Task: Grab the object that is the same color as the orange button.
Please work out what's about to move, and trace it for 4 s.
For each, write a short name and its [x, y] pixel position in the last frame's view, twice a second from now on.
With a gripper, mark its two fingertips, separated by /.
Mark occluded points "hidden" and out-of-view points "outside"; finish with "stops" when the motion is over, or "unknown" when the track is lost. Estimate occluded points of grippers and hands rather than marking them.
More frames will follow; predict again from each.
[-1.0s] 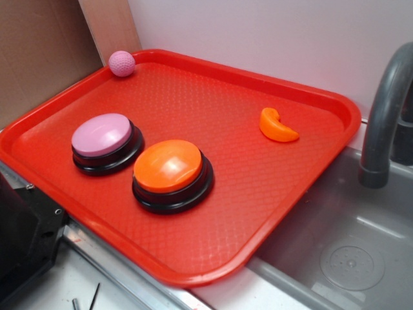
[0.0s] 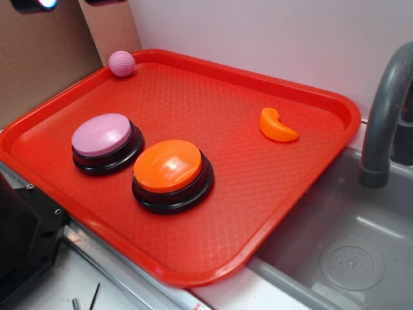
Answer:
orange toy fruit slice: [276, 127] [276, 127] [276, 127] [276, 127] [277, 127] [279, 126] [268, 123] [259, 43] hidden
robot's right gripper: [52, 11]/[108, 2] [170, 49]/[230, 28] [226, 93]/[278, 73] [243, 128]/[291, 113] [256, 138]/[297, 126] [268, 136]/[294, 127] [255, 121]/[282, 115] [247, 48]/[275, 41] outside

